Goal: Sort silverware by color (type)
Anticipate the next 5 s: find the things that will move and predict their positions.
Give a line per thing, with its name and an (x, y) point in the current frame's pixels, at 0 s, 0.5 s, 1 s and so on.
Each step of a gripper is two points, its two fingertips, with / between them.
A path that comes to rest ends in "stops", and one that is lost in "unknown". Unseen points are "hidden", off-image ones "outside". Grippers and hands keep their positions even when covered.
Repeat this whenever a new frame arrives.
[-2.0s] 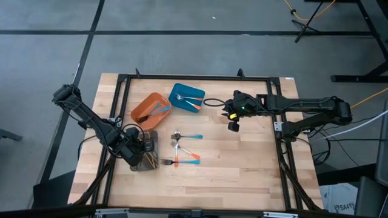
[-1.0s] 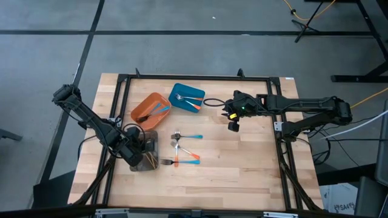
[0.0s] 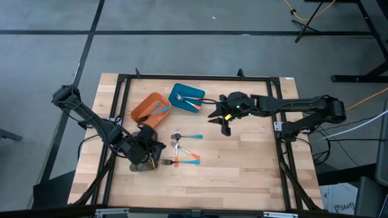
black fork with blue handle: (187, 137) (187, 137) (187, 137) (187, 137) (187, 137) (187, 137) (187, 136) hidden hidden (155, 111) (154, 112)
robot's left gripper: (164, 145)/(166, 146) (169, 132)/(170, 134) (173, 125)/(174, 128) (187, 124)/(188, 127) (190, 129)/(190, 132) (189, 134)/(189, 137) (187, 135)/(187, 138) (188, 136)/(188, 136) (185, 123)/(185, 123) (157, 106)/(157, 106) (153, 111)/(154, 112)
robot's right gripper: (209, 121)/(209, 117) (195, 128)/(195, 125) (194, 137)/(194, 134) (199, 133)/(198, 130) (206, 128)/(206, 125) stops

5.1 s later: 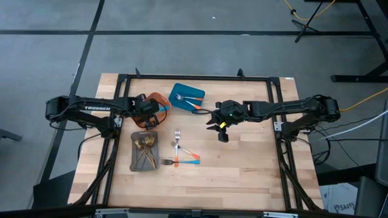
robot's left gripper: (153, 112)/(154, 113) (153, 112)/(153, 114) (153, 111)/(154, 114) (165, 104)/(166, 107) (183, 132)/(183, 135) (187, 156)/(187, 160) (184, 163)/(183, 166) (184, 161)/(184, 164) (186, 161)/(186, 165) (181, 159)/(181, 163) (181, 159)/(181, 161)

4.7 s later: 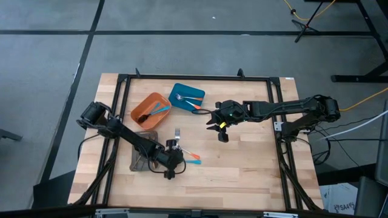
black fork with blue handle: (181, 162) (181, 159) (174, 141) (167, 123) (161, 114) (157, 111) (154, 110) (153, 113) (153, 113) (153, 113) hidden
robot's left gripper: (181, 159)/(180, 162) (181, 159)/(181, 160) (184, 159)/(184, 159) (178, 133)/(178, 134) (160, 101)/(160, 101) (154, 106)/(154, 106) (152, 110)/(152, 111) (151, 109)/(152, 111) (153, 108)/(154, 110) (168, 103)/(169, 105) (176, 116)/(177, 118)

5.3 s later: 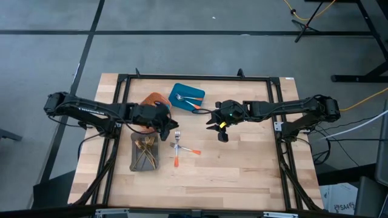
robot's left gripper: (178, 124)/(179, 126) (193, 128)/(193, 131) (196, 134)/(195, 137) (201, 121)/(201, 128) (190, 129)/(187, 134) (186, 137)/(182, 141) (182, 140)/(177, 143) (182, 141)/(177, 144) stops
robot's right gripper: (207, 128)/(207, 125) (207, 128)/(206, 124) (206, 128)/(206, 124) (206, 128)/(206, 124) (208, 126)/(208, 122) (213, 127)/(213, 123) stops

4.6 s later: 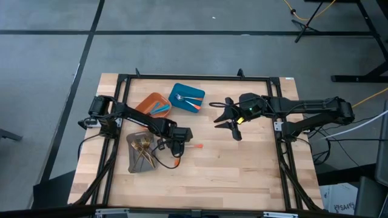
silver fork with orange handle: (177, 149) (177, 149) (180, 149) (190, 145) (206, 127) (208, 102) (202, 92) (195, 94) (193, 97) stops
robot's left gripper: (182, 143)/(177, 145) (180, 144)/(179, 144) (180, 144)/(180, 144) (188, 143)/(188, 143) (210, 122)/(210, 122) (210, 101)/(210, 101) (205, 90)/(205, 90) (194, 93)/(194, 93) (191, 101)/(191, 101) (190, 98)/(190, 99) (190, 97)/(190, 99)
robot's right gripper: (215, 126)/(214, 123) (215, 127)/(214, 123) (215, 127)/(214, 123) (233, 122)/(232, 118) (258, 113)/(258, 108) (249, 116)/(249, 112) (252, 118)/(251, 114) (248, 120)/(248, 117) (243, 122)/(243, 119) stops

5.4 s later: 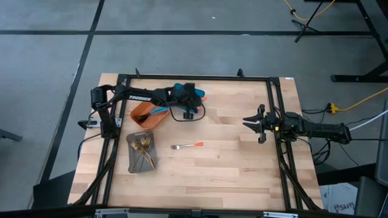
silver fork with orange handle: (187, 145) (187, 145) (187, 145) (187, 145) (187, 145) (187, 145) (187, 145) (187, 145) (187, 146) (193, 120) (198, 99)
robot's left gripper: (199, 100)/(199, 103) (206, 119)/(206, 121) (194, 137)/(194, 139) (187, 144)/(187, 146) (184, 145)/(184, 147) (186, 145)/(186, 147) (186, 144)/(186, 146) (185, 145)/(185, 148) (185, 146)/(185, 147) (195, 134)/(195, 134) (196, 96)/(196, 96)

